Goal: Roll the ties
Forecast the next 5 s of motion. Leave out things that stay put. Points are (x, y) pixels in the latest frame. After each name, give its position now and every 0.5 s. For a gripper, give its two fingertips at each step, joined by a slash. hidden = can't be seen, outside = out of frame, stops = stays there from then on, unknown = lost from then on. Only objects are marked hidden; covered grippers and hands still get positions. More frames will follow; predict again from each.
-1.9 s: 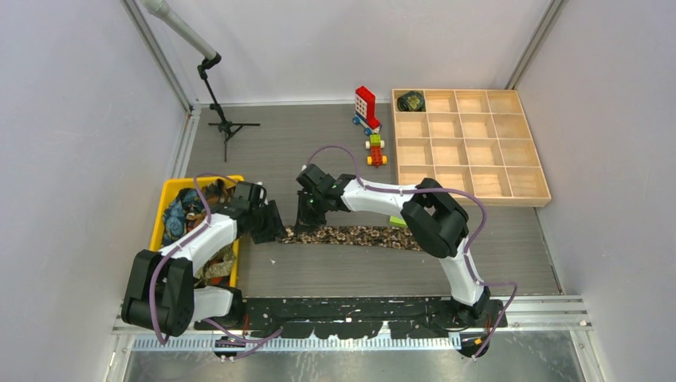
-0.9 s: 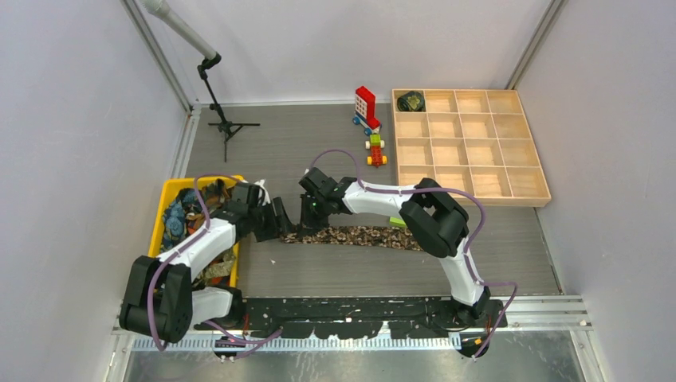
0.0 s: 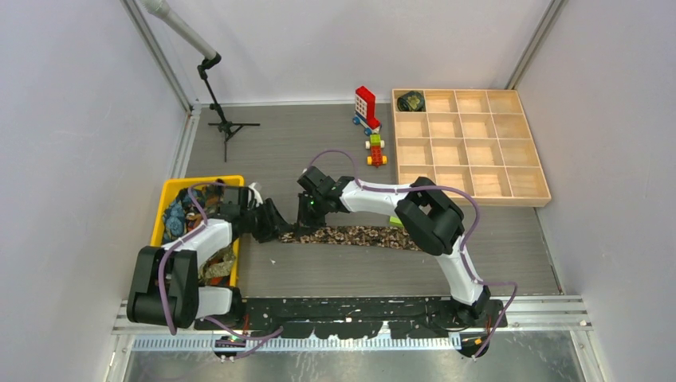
robot's right gripper: (295, 235)/(297, 235) (295, 235)/(296, 235) (294, 229)/(296, 229) (293, 231)/(295, 231) (292, 233)/(294, 233) (289, 234)/(290, 234) (288, 236)/(290, 236) (295, 239)/(296, 239) (312, 233)/(313, 233) (323, 238)/(324, 238) (322, 236)/(324, 236)

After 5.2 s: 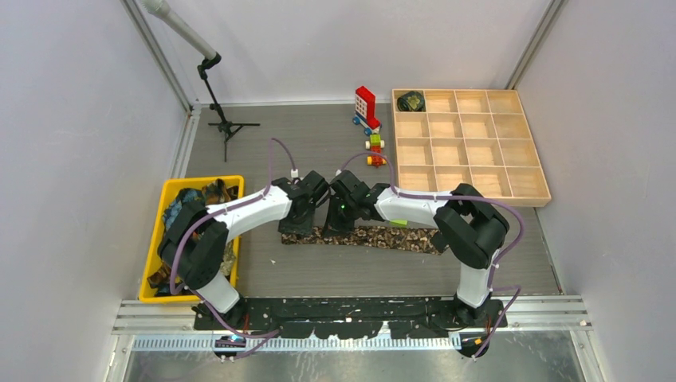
robot's left gripper: (290, 233)/(302, 235) (297, 230)/(309, 231) (302, 233)/(306, 234) (301, 232)/(303, 232) (298, 231)/(300, 231) (292, 229)/(295, 229) (292, 232)/(295, 232) (296, 239)/(298, 239) (297, 238)/(299, 238) (296, 236)/(301, 236) (277, 227)/(297, 225)
robot's right gripper: (322, 235)/(324, 236) (321, 236)/(323, 237) (318, 233)/(319, 233) (314, 231)/(316, 231) (305, 229)/(307, 229) (297, 230)/(299, 230) (296, 230)/(297, 230) (297, 231)/(299, 231) (302, 231)/(303, 232) stops

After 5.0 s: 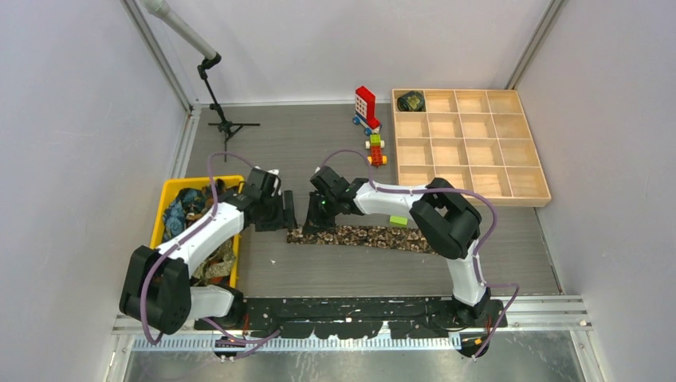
robot's left gripper: (276, 228)/(296, 225) (283, 235)/(297, 229) (291, 233)/(298, 229) (289, 232)/(294, 230) (288, 232)/(293, 230) (282, 233)/(286, 232) (283, 232)/(288, 231) (288, 233)/(293, 233) stops
robot's right gripper: (304, 233)/(305, 233) (304, 234)/(305, 234) (303, 234)/(304, 234) (305, 232)/(306, 233) (297, 233)/(298, 233) (290, 235)/(292, 236) (290, 237)/(292, 237) (293, 239)/(295, 240) (311, 233)/(312, 234) stops

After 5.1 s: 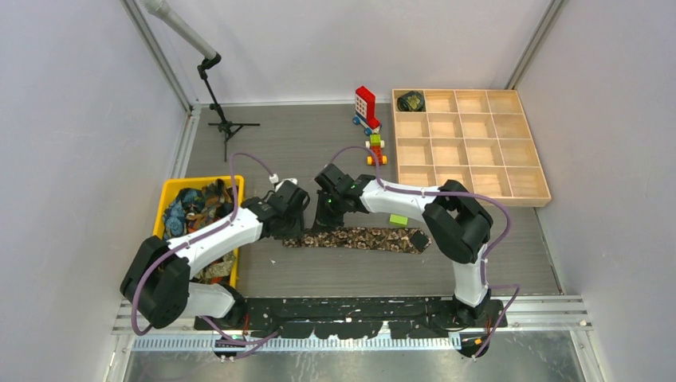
robot's left gripper: (291, 235)/(301, 234) (296, 234)/(307, 234) (299, 236)/(304, 236) (300, 236)/(300, 236) (296, 235)/(297, 235) (281, 234)/(296, 231) (276, 246)/(292, 240) (282, 241)/(294, 233) (290, 240)/(299, 234) stops
robot's right gripper: (313, 231)/(315, 232) (312, 229)/(314, 229) (305, 227)/(306, 228) (302, 232)/(304, 233) (302, 240)/(304, 240) (304, 237)/(305, 238) stops

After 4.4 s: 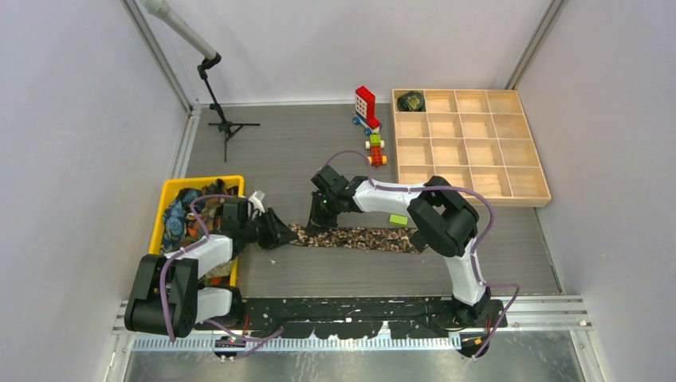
robot's left gripper: (293, 238)/(297, 236) (291, 238)/(295, 236) (287, 238)/(291, 235) (284, 235)/(290, 234) (286, 233)/(292, 233) (293, 232)/(299, 233) (301, 233)/(307, 234) (303, 233)/(312, 237) (307, 233)/(318, 238) (305, 236)/(320, 242) (307, 234)/(314, 237)
robot's right gripper: (307, 233)/(308, 233) (306, 233)/(308, 233) (301, 235)/(302, 235) (309, 234)/(311, 234) (333, 218)/(334, 218) (342, 216)/(343, 216) (372, 204)/(374, 205) (372, 202)/(376, 204) (365, 205)/(369, 207) (345, 211)/(350, 213) (329, 224)/(333, 226)

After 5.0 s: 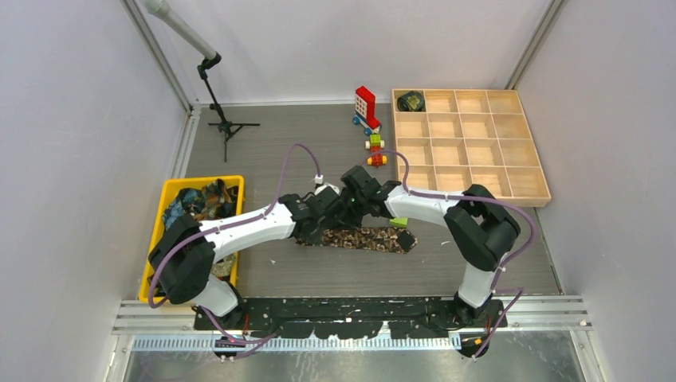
robot's left gripper: (307, 234)/(313, 236) (300, 232)/(306, 235) (298, 231)/(315, 239) (294, 227)/(314, 236) (273, 224)/(296, 229) (257, 230)/(279, 228) (266, 234)/(291, 232) (283, 231)/(307, 228) (296, 230)/(311, 227) stops
robot's right gripper: (329, 224)/(333, 226) (328, 225)/(332, 227) (331, 223)/(334, 225) (321, 219)/(325, 221) (303, 216)/(307, 218) (300, 228)/(304, 230) (308, 230)/(311, 231) (312, 230)/(316, 231) (314, 230)/(317, 232) (313, 224)/(317, 225) (315, 223)/(319, 224)

